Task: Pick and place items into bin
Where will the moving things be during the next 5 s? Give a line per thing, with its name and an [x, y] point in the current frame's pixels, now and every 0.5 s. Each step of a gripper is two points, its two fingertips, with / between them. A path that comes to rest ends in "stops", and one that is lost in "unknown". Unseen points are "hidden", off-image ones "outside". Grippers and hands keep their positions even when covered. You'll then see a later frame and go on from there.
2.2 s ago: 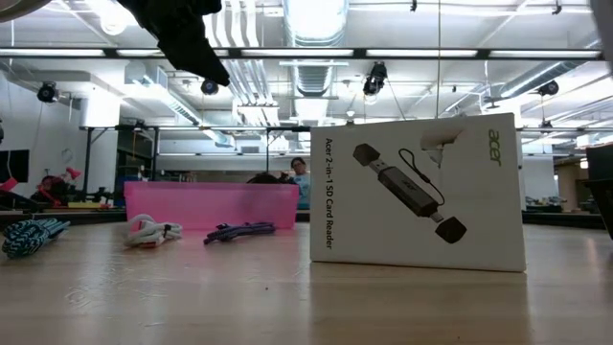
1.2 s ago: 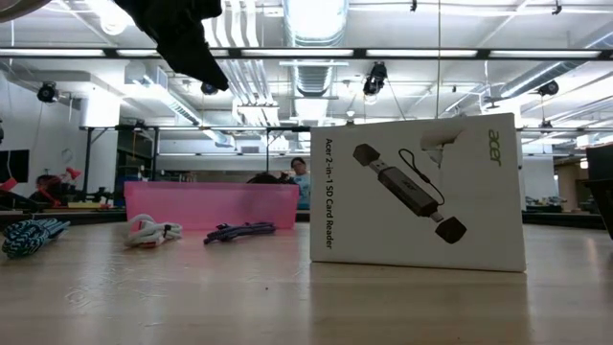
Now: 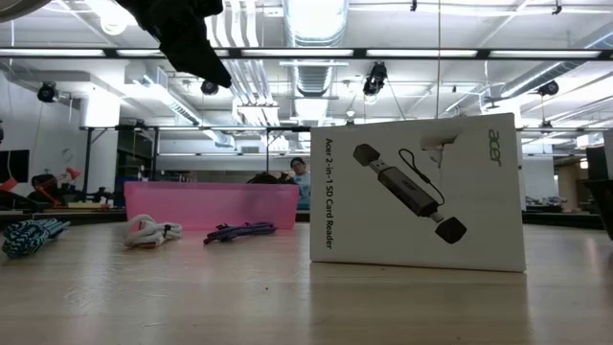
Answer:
robot's left gripper: [229, 82]/[229, 78] [229, 82]/[229, 78] [229, 82]/[229, 78] [229, 82]/[229, 78] [231, 94]/[231, 90] stops
robot's right gripper: outside outside outside outside outside outside [532, 37]/[531, 55] [464, 5]/[452, 41] [457, 66]/[443, 91] [481, 108]/[460, 133] [485, 140]/[468, 156]

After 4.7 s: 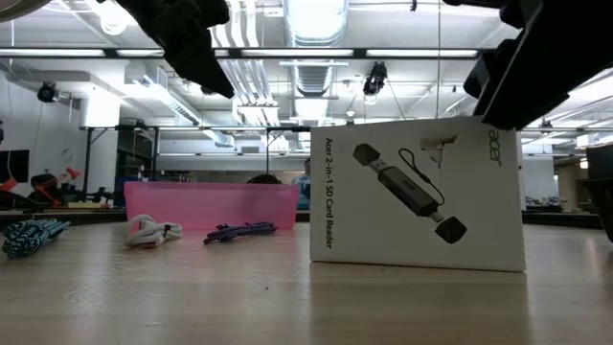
white Acer card reader box: [418, 194] [421, 194] [438, 164] [487, 64] [573, 19] [611, 5] hidden hidden hidden hidden hidden
robot's right gripper: [491, 128]/[469, 150] [482, 144]/[470, 154] [506, 142]/[501, 146] outside outside outside outside outside outside outside outside

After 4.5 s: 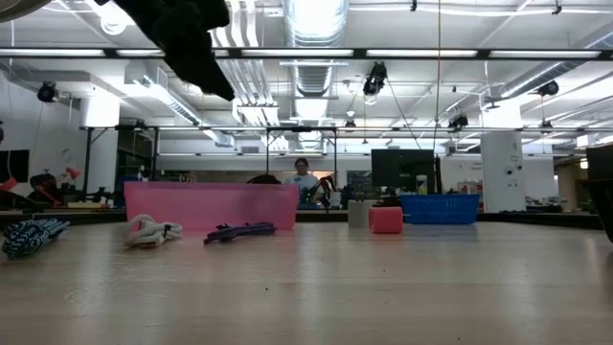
white Acer card reader box: hidden hidden hidden [438, 26] [548, 77] [605, 46] hidden hidden hidden [611, 130] hidden
robot's right gripper: outside outside outside [485, 12]/[484, 16] [599, 32]/[599, 37] outside outside outside outside outside outside

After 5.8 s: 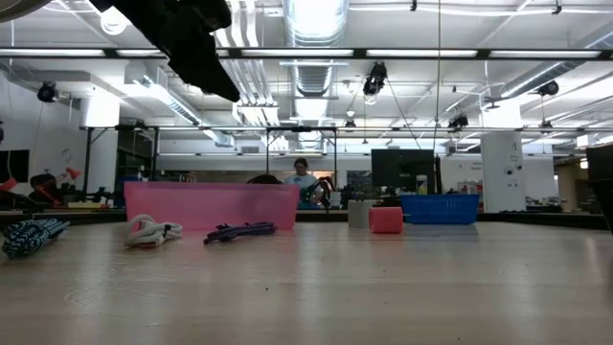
robot's left gripper: [237, 96]/[237, 93] [259, 73]/[261, 69] [272, 41]/[275, 34] [272, 40]/[275, 33] [272, 40]/[275, 33] [272, 44]/[274, 38] [272, 44]/[275, 38] [276, 42]/[279, 35] [300, 37]/[306, 23] [300, 68]/[308, 57] [303, 91]/[311, 82]
robot's right gripper: outside outside [464, 84]/[466, 80] outside [321, 35]/[323, 32] [319, 81]/[318, 82] [328, 113]/[328, 114] [327, 102]/[327, 104] [327, 105]/[327, 106] [332, 122]/[331, 123] [353, 139]/[353, 140]

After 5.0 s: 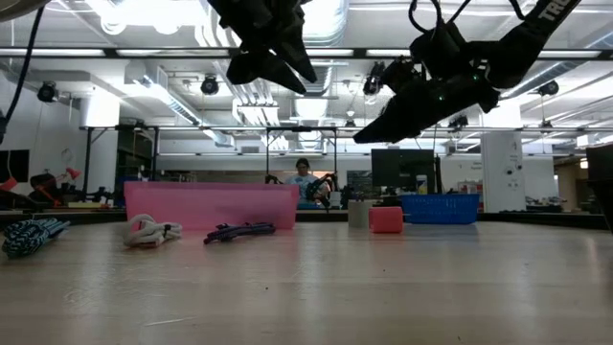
pink tape roll: [386, 219] [386, 219] [386, 219] [386, 219] [385, 219] [387, 220] [386, 220] [390, 182] [395, 134] [414, 145] [424, 179]
robot's left gripper: [303, 91]/[311, 82] [302, 88]/[308, 81] [296, 76]/[300, 71] [294, 71]/[298, 66] stops
robot's right gripper: [353, 139]/[353, 140] [360, 114]/[356, 114] [365, 115]/[357, 118] [378, 167]/[368, 167] [388, 206]/[376, 206] [391, 219]/[378, 218] [389, 219]/[380, 218] [375, 176]/[368, 177] [392, 127]/[391, 126] [413, 143]/[415, 141] [419, 179]/[424, 178]

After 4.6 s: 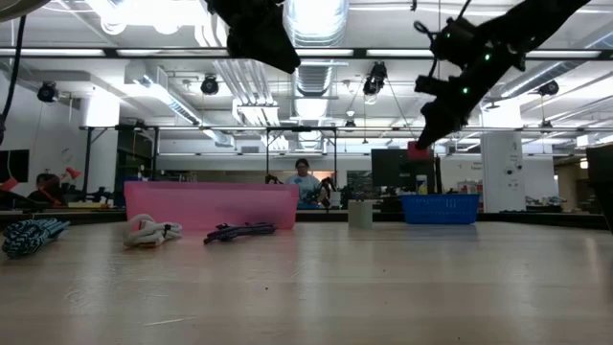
pink tape roll: [419, 150] [424, 179] hidden hidden hidden hidden hidden hidden hidden hidden hidden
robot's right gripper: [416, 149]/[419, 147] [417, 185]/[421, 184] [412, 200]/[417, 199] [413, 186]/[420, 185] [393, 172]/[399, 177] [380, 166]/[385, 170] [376, 177]/[383, 179] [373, 178]/[379, 180] [364, 195]/[372, 195] [352, 209]/[364, 207] [357, 223]/[368, 220]

